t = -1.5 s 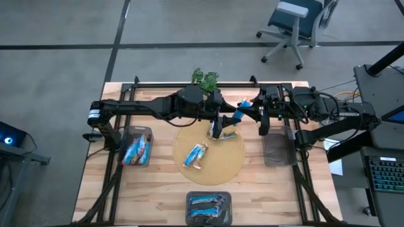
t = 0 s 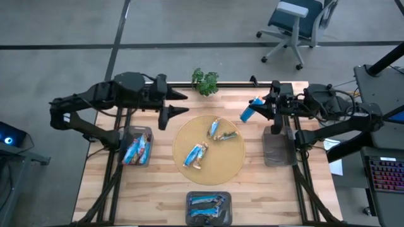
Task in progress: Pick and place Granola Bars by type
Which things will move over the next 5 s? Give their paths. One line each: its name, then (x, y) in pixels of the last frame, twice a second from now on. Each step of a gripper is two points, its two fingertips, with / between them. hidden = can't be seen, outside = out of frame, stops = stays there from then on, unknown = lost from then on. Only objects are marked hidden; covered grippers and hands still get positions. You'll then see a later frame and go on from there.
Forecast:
blue granola bar: (251, 110) (268, 111) (285, 112) (286, 122) (287, 131) hidden hidden hidden (282, 147) stops
robot's right gripper: (248, 105)/(248, 102) (271, 100)/(271, 98) (280, 107)/(280, 105) (285, 115)/(287, 114) (282, 128)/(284, 127) (281, 140)/(283, 138) (281, 140)/(283, 139) (281, 142)/(284, 139) (279, 142)/(284, 138) (257, 139)/(260, 134) (248, 136)/(248, 128)

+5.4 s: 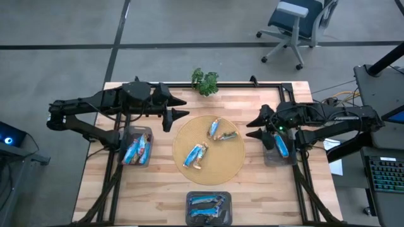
brown and teal granola bar: (226, 136) (226, 136) (226, 136) (226, 136) (226, 136) (226, 136) (226, 136) (226, 135) (226, 134) (229, 131) (243, 125)
robot's left gripper: (186, 103)/(189, 112) (186, 103)/(189, 111) (185, 104)/(188, 112) (172, 111)/(172, 111) (164, 109)/(164, 109) (164, 109)/(164, 109) (164, 108)/(164, 108) stops
robot's right gripper: (246, 135)/(246, 127) (240, 132)/(241, 123) (234, 128)/(234, 119) (233, 128)/(232, 120) (231, 131)/(229, 124) (228, 136)/(226, 129) (227, 138)/(224, 131) (227, 139)/(225, 132) (226, 136)/(225, 133) (232, 134)/(231, 133) (242, 129)/(242, 127)

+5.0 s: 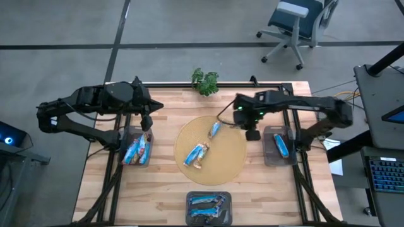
brown and teal granola bar: (242, 125) (256, 126) (267, 126) hidden hidden hidden (277, 153) stops
robot's right gripper: (241, 129)/(241, 127) (260, 131)/(260, 129) (269, 135)/(269, 133) (279, 145)/(280, 144) (281, 145)/(282, 144) (281, 145)/(282, 144) (279, 146)/(282, 143) (269, 144)/(272, 141) (243, 136)/(243, 133) (239, 126)/(238, 122) (241, 111)/(242, 106)

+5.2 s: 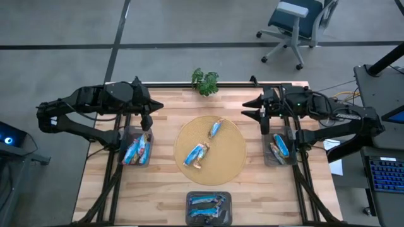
robot's left gripper: (163, 105)/(163, 105) (168, 103)/(168, 103) (170, 106)/(175, 114) (174, 121)/(180, 130) (179, 134)/(187, 142) (176, 140)/(184, 148) (179, 149)/(188, 156) (186, 149)/(194, 156) (188, 150)/(195, 157) (188, 151)/(193, 156) (192, 155)/(197, 160)
robot's right gripper: (241, 112)/(242, 106) (240, 113)/(241, 107) (242, 116)/(243, 110) (242, 116)/(243, 111) (243, 119)/(244, 113) stops

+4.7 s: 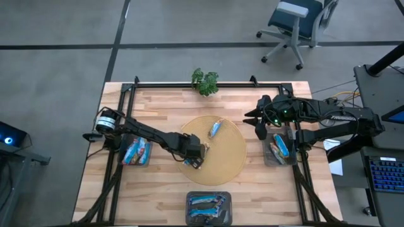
blue granola bar: (193, 154) (194, 155) hidden hidden (216, 144) (227, 138) (240, 133) (251, 132) (261, 130) (267, 129) (268, 130)
robot's left gripper: (189, 152)/(194, 157) (191, 155)/(196, 160) (189, 155)/(194, 160) (192, 156)/(195, 159) (198, 152)/(200, 155) (229, 139)/(230, 142) (238, 130)/(239, 132) (249, 129)/(250, 131) (263, 133)/(264, 135) (269, 130)/(269, 133) (269, 132)/(270, 134)
robot's right gripper: (243, 120)/(244, 116) (243, 120)/(244, 116) (243, 120)/(244, 116) (243, 120)/(244, 116) (243, 120)/(244, 116) (245, 112)/(246, 107) (254, 99)/(255, 93) (258, 95)/(259, 89) stops

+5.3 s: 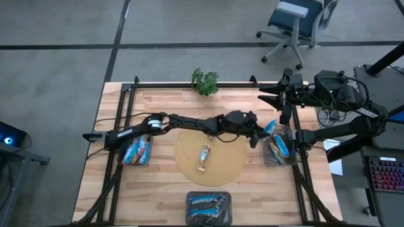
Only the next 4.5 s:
blue granola bar: (268, 130) (269, 129) (270, 133) (271, 133) (272, 133) (266, 128) (244, 116) (219, 103) (204, 94) (205, 96)
robot's left gripper: (269, 132)/(269, 135) (270, 132)/(270, 134) (271, 136)/(272, 138) (271, 136)/(272, 138) (269, 139)/(269, 141) (273, 131)/(274, 133) (247, 116)/(247, 118) (213, 100)/(213, 102) (207, 98)/(207, 100) (208, 99)/(208, 101)
robot's right gripper: (258, 96)/(258, 91) (258, 96)/(258, 91) (258, 96)/(258, 90) (258, 96)/(258, 90) (258, 96)/(258, 90) (258, 95)/(259, 89) (263, 86)/(264, 80) (249, 91)/(250, 84) (227, 99)/(229, 86) (211, 101)/(213, 86)

